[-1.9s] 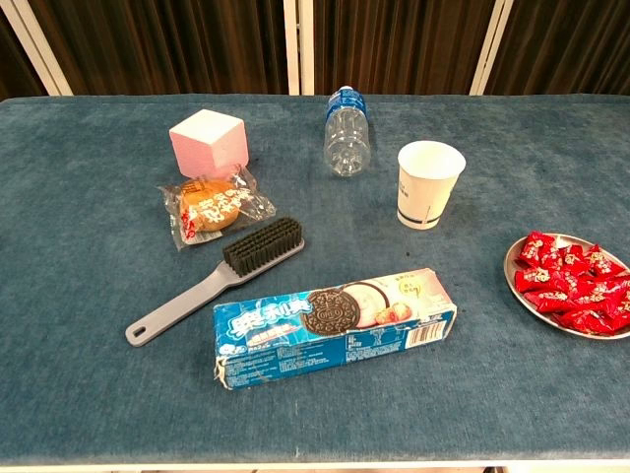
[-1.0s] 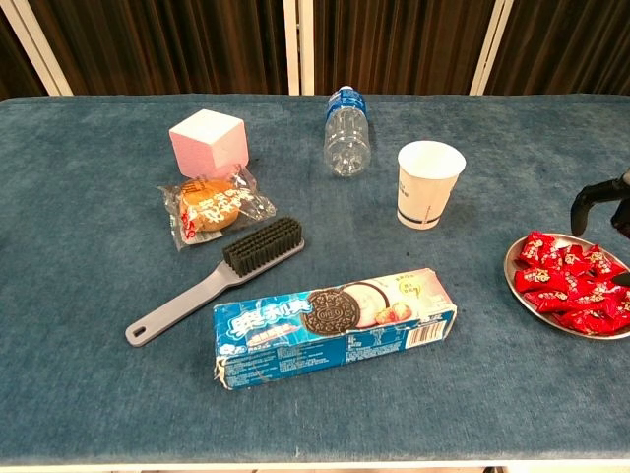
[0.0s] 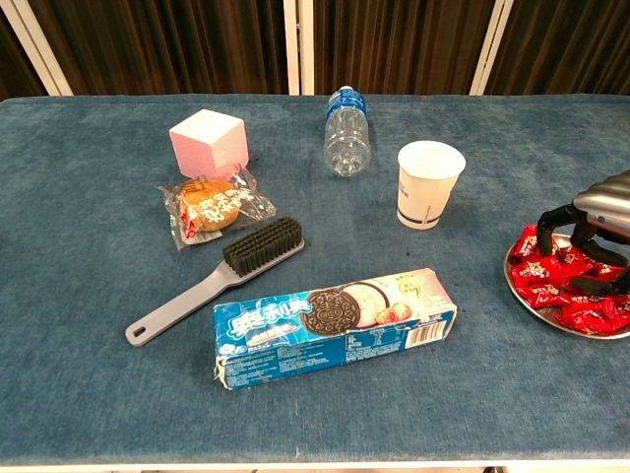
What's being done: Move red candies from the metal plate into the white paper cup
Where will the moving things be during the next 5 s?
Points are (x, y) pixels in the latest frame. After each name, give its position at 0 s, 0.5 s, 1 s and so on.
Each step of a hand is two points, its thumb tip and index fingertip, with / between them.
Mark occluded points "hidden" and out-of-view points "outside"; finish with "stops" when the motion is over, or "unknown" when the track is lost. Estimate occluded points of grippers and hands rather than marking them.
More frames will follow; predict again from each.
red wrapped candy: (529, 272) (527, 252) (531, 169) (455, 146) (424, 168) hidden hidden hidden hidden hidden hidden
red wrapped candy: (555, 271) (553, 247) (560, 153) (479, 132) (434, 144) hidden hidden hidden hidden hidden hidden
red wrapped candy: (542, 296) (542, 296) (542, 296) (542, 296) (542, 296) (542, 296) (542, 296) (542, 289) (527, 234) (463, 101) (417, 155)
red wrapped candy: (582, 320) (582, 320) (582, 320) (582, 320) (582, 320) (582, 320) (582, 320) (590, 323) (595, 320) stops
five-fingered robot hand: (571, 284)/(545, 254) (561, 259)/(550, 234) (568, 160)/(562, 141) (487, 137)/(481, 121) (445, 139)/(436, 129) (498, 156)/(472, 131) (547, 272)/(515, 237) (554, 304)/(531, 273) (534, 250)/(525, 223) (467, 114)/(461, 91) (427, 152)/(413, 140)

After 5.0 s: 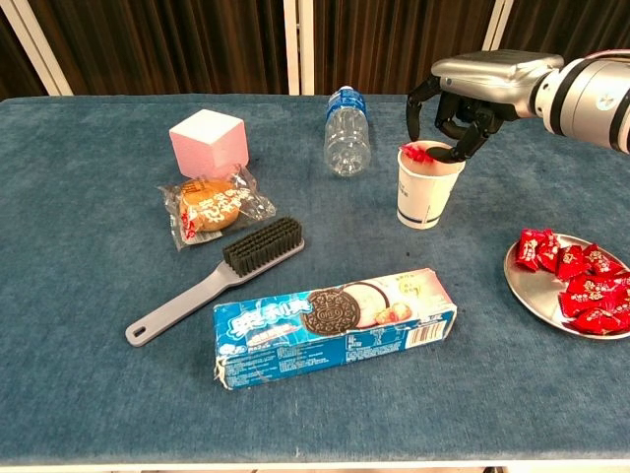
red wrapped candy: (417, 155) (419, 172) (419, 172) (419, 172) (419, 172) (419, 172) (419, 172) (419, 172) hidden hidden hidden
red wrapped candy: (548, 250) (548, 250) (548, 250) (548, 250) (549, 249) (556, 252) (525, 162) (437, 137) (430, 173) (432, 181) (432, 181)
five-fingered robot hand: (427, 152)/(413, 140) (505, 141)/(482, 119) (580, 244)/(559, 221) (560, 253)/(543, 232) (556, 262)/(539, 237) (560, 264)/(551, 243) (526, 176)/(518, 151) (435, 149)/(431, 128) (436, 152)/(420, 134) (549, 235)/(525, 203) (553, 271)/(527, 234)

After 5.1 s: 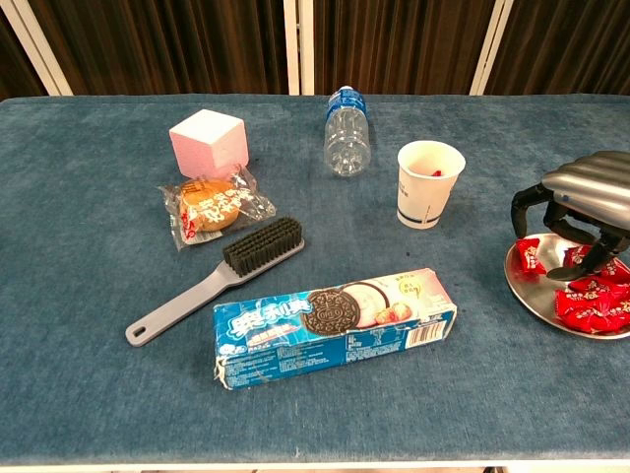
red wrapped candy: (530, 256) (532, 258) (534, 259) (534, 203) (454, 157) (421, 157) (419, 169) stops
red wrapped candy: (580, 263) (580, 263) (580, 263) (580, 263) (580, 263) (580, 263) (580, 263) (580, 263) (574, 261) (568, 252) (537, 193)
five-fingered robot hand: (547, 275)/(521, 237) (546, 282)/(526, 247) (537, 275)/(528, 250) (535, 216)/(529, 191) (454, 169)/(450, 147) (430, 152)/(417, 130) (520, 166)/(497, 135) (592, 225)/(570, 195) (586, 266)/(565, 239) (569, 264)/(554, 242) (534, 205)/(527, 185)

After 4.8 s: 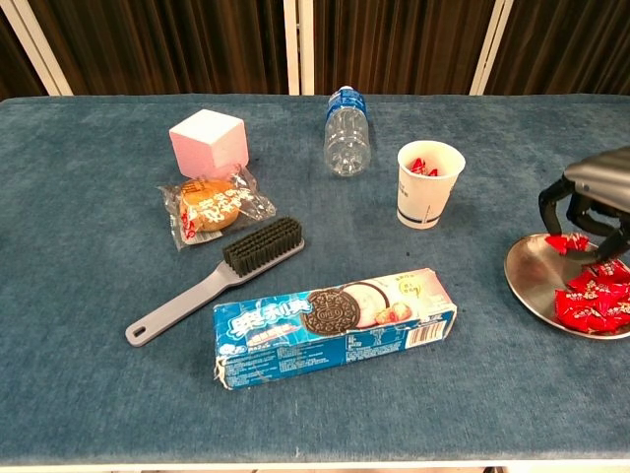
red wrapped candy: (567, 242) (493, 119) (418, 154) (427, 169) stops
red wrapped candy: (608, 268) (604, 265) (604, 265) (604, 265) (599, 264) (591, 263) (576, 261) (581, 248) (529, 139) (443, 147) (421, 158)
red wrapped candy: (592, 287) (592, 287) (592, 287) (592, 287) (589, 285) (586, 284) (579, 284) (570, 281) (566, 279) stops
five-fingered robot hand: (566, 254)/(556, 235) (485, 132)/(482, 111) (424, 153)/(416, 141) (510, 149)/(491, 125) (567, 215)/(541, 189) (609, 268)/(576, 241) (593, 272)/(555, 248) (584, 260)/(567, 237) (523, 156)/(516, 126) (444, 138)/(440, 122) (455, 135)/(442, 118)

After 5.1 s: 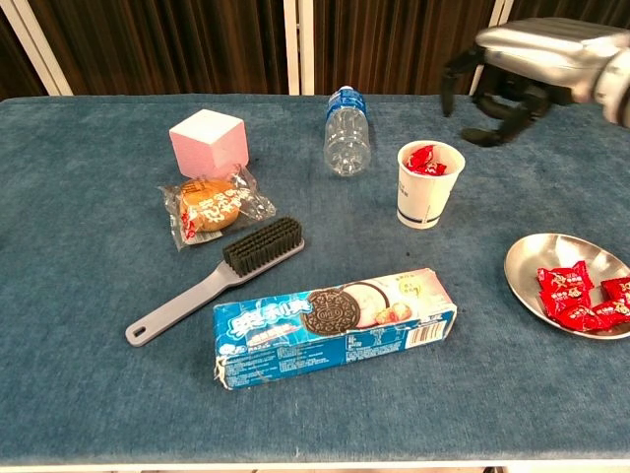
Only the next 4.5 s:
red wrapped candy: (565, 279) (565, 279) (565, 279) (561, 273) (550, 267) (529, 134) (459, 141) (439, 154) (445, 164) (446, 166)
five-fingered robot hand: (462, 134)/(447, 115) (596, 280)/(566, 234) (585, 298)/(560, 260) (575, 290)/(554, 260) (557, 276)/(550, 256) (535, 146)/(532, 121) (467, 149)/(462, 129) (442, 158)/(424, 132) (475, 146)/(454, 115) outside

